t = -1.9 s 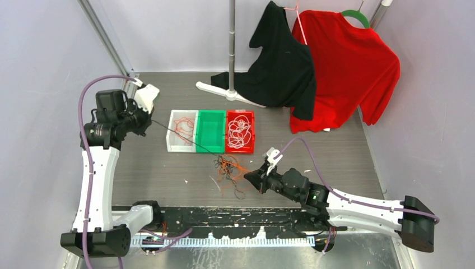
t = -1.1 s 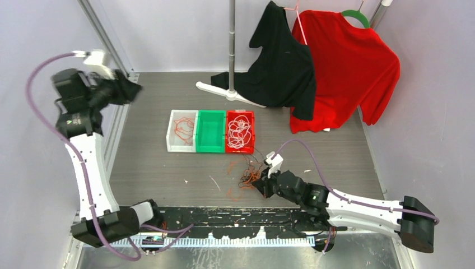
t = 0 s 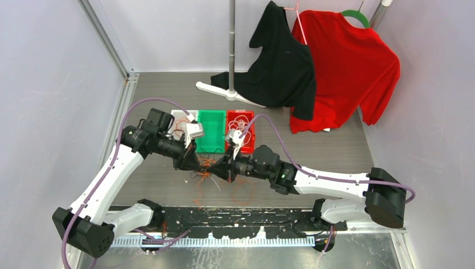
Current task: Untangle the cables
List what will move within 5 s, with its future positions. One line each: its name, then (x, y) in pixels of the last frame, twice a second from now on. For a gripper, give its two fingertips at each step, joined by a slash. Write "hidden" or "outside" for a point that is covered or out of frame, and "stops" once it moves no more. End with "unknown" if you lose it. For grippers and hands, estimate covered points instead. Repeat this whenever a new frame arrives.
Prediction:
orange cable: (212, 175) (220, 173) (228, 171) (212, 171) (208, 170) (208, 172) (209, 173) (208, 170) (211, 167) stops
black cable: (204, 168) (203, 161) (202, 155) (186, 164) (186, 164) (186, 167) (186, 168) (194, 167) (200, 167) (199, 164) (193, 164)
black cable: (204, 169) (203, 162) (203, 155) (188, 165) (188, 165) (188, 168) (188, 168) (196, 168) (202, 168) (201, 166) (197, 164)
black cable: (206, 167) (203, 161) (201, 154) (188, 163) (188, 163) (188, 166) (188, 165) (195, 164) (201, 163) (200, 161) (197, 161)
robot's left gripper: (201, 168)/(202, 169) (191, 155)/(191, 156) (182, 146)/(182, 146) (183, 156)/(183, 157) (180, 155)/(180, 155) (180, 160)/(180, 160) (183, 160)/(184, 163) (180, 151)/(186, 165) (194, 157)/(197, 164) (193, 154)/(193, 155) (192, 154)/(192, 155)
robot's right gripper: (207, 168)/(207, 168) (227, 165)/(227, 165) (237, 162)/(237, 162) (232, 170)/(241, 163) (227, 179)/(236, 170) (205, 165)/(213, 153) (190, 163)/(190, 163) (204, 161)/(204, 161) (206, 161)/(206, 161) (209, 155)/(211, 153) (206, 158)/(214, 151)

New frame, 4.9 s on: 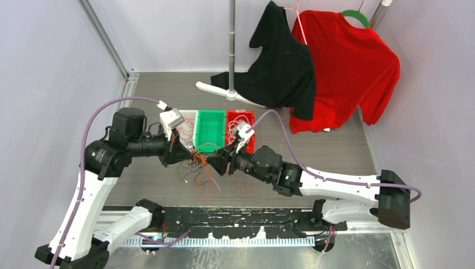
orange cable: (210, 166) (209, 163) (209, 162) (209, 162) (208, 163) (210, 162) (215, 161) (223, 159) (233, 159) (244, 159) (253, 159)
black cable: (194, 164) (186, 163) (188, 162) (188, 164) (191, 169) (195, 171) (200, 169) (199, 158) (178, 138) (157, 118) (147, 107)
black cable: (197, 165) (197, 159) (197, 159) (197, 160) (197, 161) (200, 158) (206, 152) (219, 148) (235, 145) (250, 142) (262, 141)
black cable: (197, 161) (197, 156) (197, 157) (198, 157) (198, 157) (201, 154) (207, 149) (220, 145) (236, 144) (251, 142) (264, 141)
robot's left gripper: (192, 154)/(192, 155) (189, 152)/(190, 152) (191, 152)/(192, 153) (193, 154)/(193, 154) (198, 158)/(198, 158) (201, 163)/(201, 163) (203, 162)/(203, 162) (195, 161)/(195, 161) (162, 126)/(163, 127) (70, 76)/(71, 76) (19, 61)/(21, 61)
robot's right gripper: (206, 158)/(214, 151) (211, 160)/(221, 152) (203, 156)/(213, 148) (203, 152)/(214, 146) (196, 149)/(205, 143) (192, 150)/(203, 143) (195, 140)/(197, 139) (237, 133)/(237, 133) (259, 132)/(261, 133) (269, 140)/(276, 141) (290, 141)/(295, 143)

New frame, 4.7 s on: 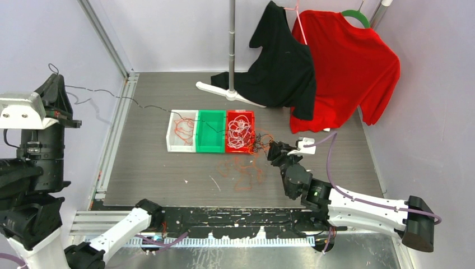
orange cable: (249, 159) (257, 159) (266, 158) (267, 157) (268, 159) (266, 163) (262, 170) (257, 171) (251, 172) stops
black cable: (147, 108) (147, 105) (147, 102) (160, 120) (188, 134) (198, 124) (206, 125) (209, 123) (212, 129) stops
black cable: (258, 141) (266, 141) (275, 141) (276, 143) (278, 146) (277, 155) (275, 166) (268, 166) (257, 168) stops
black cable: (259, 141) (269, 140) (279, 139) (281, 141) (283, 145) (283, 155) (282, 167) (275, 168) (264, 170) stops
robot's left gripper: (61, 70)/(62, 71) outside (47, 58)/(49, 58) (158, 100)/(159, 101) (191, 97)/(192, 98) (204, 90)/(204, 91) (206, 85)/(207, 86) (210, 91)/(210, 92) (217, 102)/(218, 102) (222, 116)/(222, 117) (218, 127)/(219, 128)
robot's right gripper: (272, 140)/(279, 141) (301, 144)/(306, 146) (290, 142)/(294, 144) (273, 129)/(284, 131) (279, 127)/(287, 130) (282, 149)/(285, 150) (277, 155)/(280, 156) (269, 160)/(270, 161) (262, 162)/(263, 162) stops

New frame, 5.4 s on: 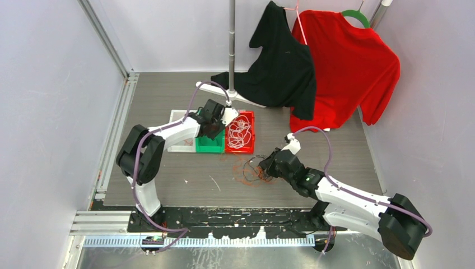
orange cable: (251, 172) (249, 172) (246, 174) (238, 177) (222, 181) (221, 180) (213, 170) (211, 172) (211, 176) (212, 180) (216, 183)
black cable: (256, 169) (254, 171) (250, 172) (240, 174) (221, 177) (220, 177) (211, 163) (211, 166) (213, 168) (213, 167) (221, 157)
black cable: (263, 171) (259, 173) (255, 174) (244, 176) (223, 178) (222, 178) (215, 161) (213, 164) (214, 167) (214, 168) (223, 171)
robot's left gripper: (214, 132)/(214, 133) (213, 120)/(222, 131) (210, 125)/(220, 138) (212, 153)/(215, 166) (216, 161)/(220, 172) (221, 163)/(222, 164) (213, 152)/(213, 152) (210, 155)/(210, 155) (211, 157)/(212, 157) (219, 152)/(219, 152) (220, 130)/(220, 130)
robot's right gripper: (260, 163)/(261, 164) (256, 167)/(257, 167) (252, 169)/(252, 169) (237, 172)/(238, 172) (222, 170)/(222, 170) (221, 171)/(221, 171) (229, 160)/(235, 159) (213, 162)/(220, 158) (214, 153)/(222, 150) (207, 150)/(215, 147) (216, 159)/(223, 156)

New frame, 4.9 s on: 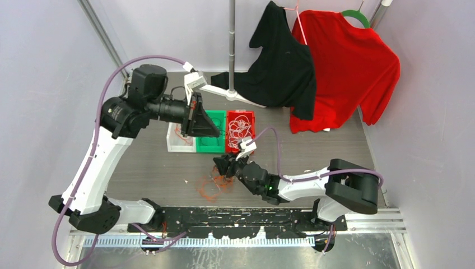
orange cable: (216, 183) (216, 186) (218, 182) (221, 178) (230, 174) (243, 174) stops
black cable: (222, 160) (217, 137) (180, 98) (145, 89) (105, 103) (60, 137) (92, 113) (171, 93) (180, 109) (205, 101) (205, 98)
black cable: (222, 172) (229, 170) (228, 163) (220, 158) (227, 161) (245, 168) (240, 161) stops
robot's left gripper: (220, 133)/(220, 133) (203, 93)/(203, 94) (131, 22)/(132, 23) outside outside outside (91, 14)/(93, 16) (172, 43)/(174, 44) (192, 43)/(193, 44) (198, 48)/(199, 49) (203, 38)/(204, 39)
robot's right gripper: (214, 157)/(221, 155) (223, 165)/(230, 163) (222, 167)/(230, 164) (227, 172)/(234, 170) (245, 172)/(245, 172) (270, 171)/(270, 171) (257, 162)/(264, 163) (255, 159)/(264, 159) (259, 156)/(267, 156) (261, 155)/(268, 156) (265, 156)/(271, 156)

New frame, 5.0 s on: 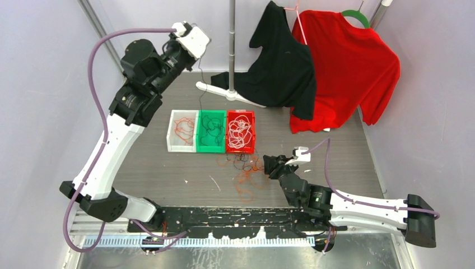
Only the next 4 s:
black cable: (205, 98) (205, 97) (208, 111) (208, 110) (190, 101) (187, 102) (195, 101) (204, 111) (207, 119)
robot's left gripper: (202, 34)/(203, 35) (201, 32)/(202, 33) (205, 47)/(206, 48) (196, 43)/(197, 44) (182, 32)/(183, 33) (189, 45)/(190, 46) (182, 24)/(183, 25) (195, 50)/(196, 51) (208, 73)/(209, 74)

